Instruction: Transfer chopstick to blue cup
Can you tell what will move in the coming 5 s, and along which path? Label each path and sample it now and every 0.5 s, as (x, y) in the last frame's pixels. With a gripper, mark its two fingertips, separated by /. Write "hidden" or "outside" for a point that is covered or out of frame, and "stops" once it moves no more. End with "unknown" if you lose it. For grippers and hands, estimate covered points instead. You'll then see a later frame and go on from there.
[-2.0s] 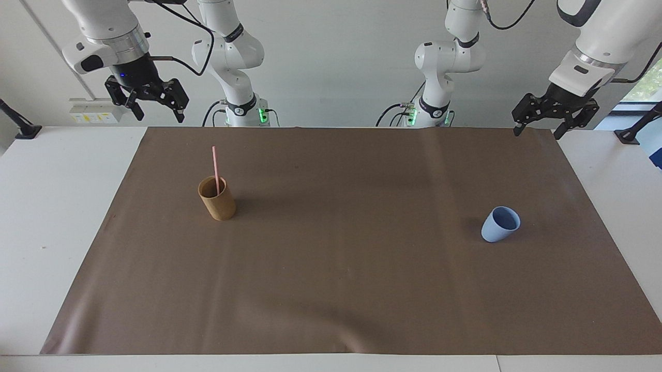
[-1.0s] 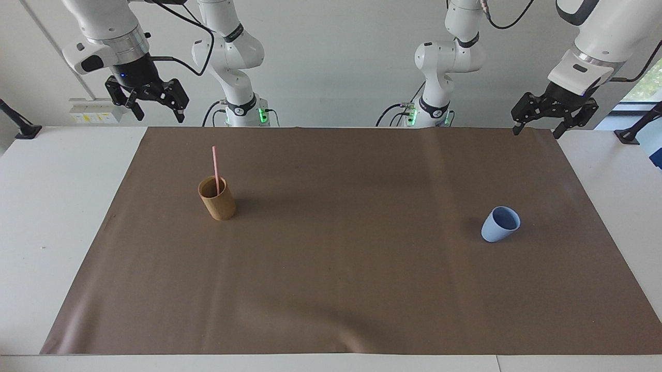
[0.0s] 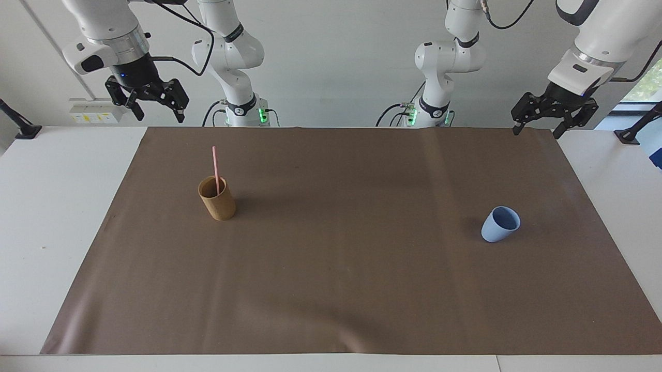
blue cup: (500, 224) (500, 224) (500, 224) (500, 224) (500, 224) (500, 224) (500, 224) (500, 224) (500, 224) (500, 219) (462, 209)
robot's left gripper: (518, 133)/(556, 136) (518, 133)/(556, 136) (518, 133)/(556, 136) (520, 134)/(558, 137) (519, 142)/(557, 145) (529, 175)/(566, 177) (522, 217)/(553, 219) (506, 230)/(531, 231) (504, 230)/(516, 231) (509, 226)/(510, 226) (472, 216)/(473, 216)
robot's right gripper: (143, 118)/(181, 120) (143, 118)/(181, 120) (143, 118)/(181, 120) (143, 118)/(181, 120) (143, 118)/(181, 120) (143, 118)/(181, 120) (143, 118)/(181, 120) (144, 118)/(181, 121) (157, 124)/(193, 125) (170, 126)/(207, 127) (153, 121)/(191, 122)

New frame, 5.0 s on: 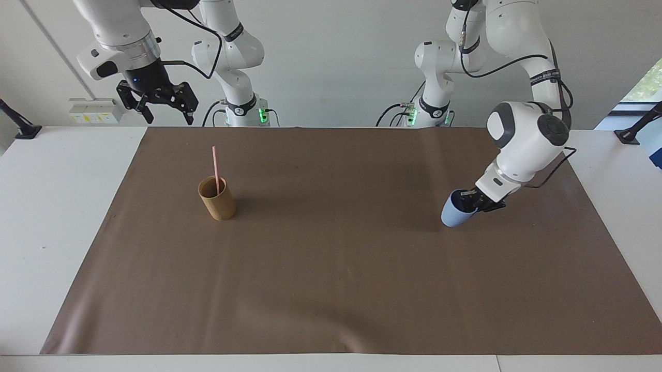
blue cup: (458, 208) (384, 199) (357, 188) stops
pink chopstick: (217, 180) (217, 180) (217, 180) (217, 180) (217, 180) (217, 180) (217, 180) (217, 180) (218, 180) (216, 176) (212, 166)
robot's left gripper: (466, 216)/(467, 216) (391, 206)/(392, 206) (362, 192)/(363, 193) (360, 192)/(368, 193) (360, 179)/(388, 182) (436, 170)/(466, 175) (516, 147)/(554, 152) (522, 141)/(560, 145) (517, 137)/(553, 139) stops
robot's right gripper: (153, 121)/(190, 122) (153, 121)/(190, 123) (153, 121)/(190, 123) (154, 121)/(191, 123) (156, 122)/(193, 123) (171, 142)/(205, 143) (193, 155)/(225, 154) (201, 155)/(230, 154) (210, 157)/(223, 157) (215, 158)/(218, 157) (211, 148)/(214, 148)

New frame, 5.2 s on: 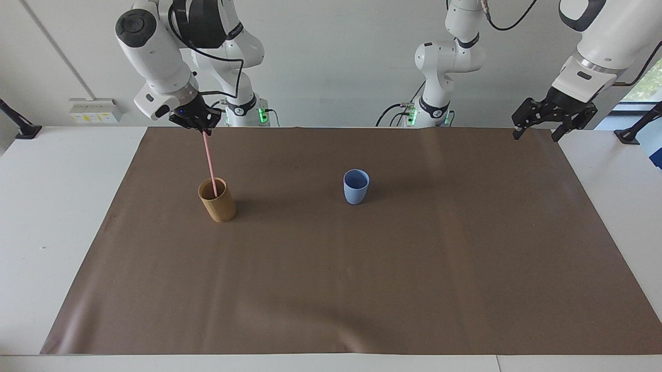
pink chopstick: (210, 162) (213, 125) (262, 104) (312, 98) (348, 114) (362, 134) (359, 140) (357, 147) (355, 160) (355, 161) (357, 167)
robot's right gripper: (206, 132)/(209, 132) (206, 95)/(209, 94) (261, 68)/(265, 67) (316, 61)/(319, 61) (351, 84)/(355, 84) (364, 109)/(367, 109) (361, 113)/(364, 113) (357, 122)/(360, 122) (356, 134)/(359, 134) (357, 140)/(363, 140) (344, 135)/(372, 137)

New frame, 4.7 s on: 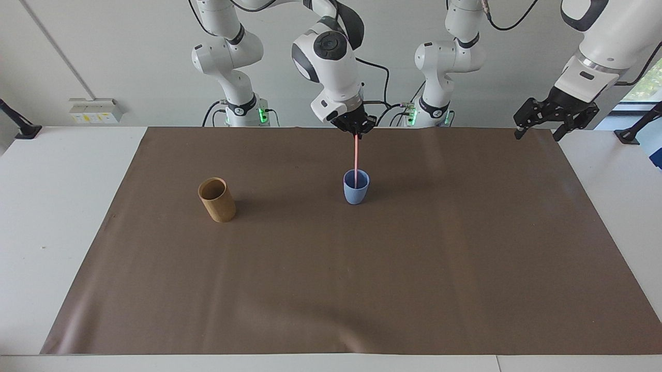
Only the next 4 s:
robot's right gripper: (353, 140)/(366, 141) (338, 131)/(368, 132) (285, 125)/(318, 126) (262, 111)/(298, 113) (211, 93)/(246, 98) (151, 92)/(185, 99) (143, 105)/(180, 111) (163, 113)/(198, 118) (161, 115)/(196, 120)

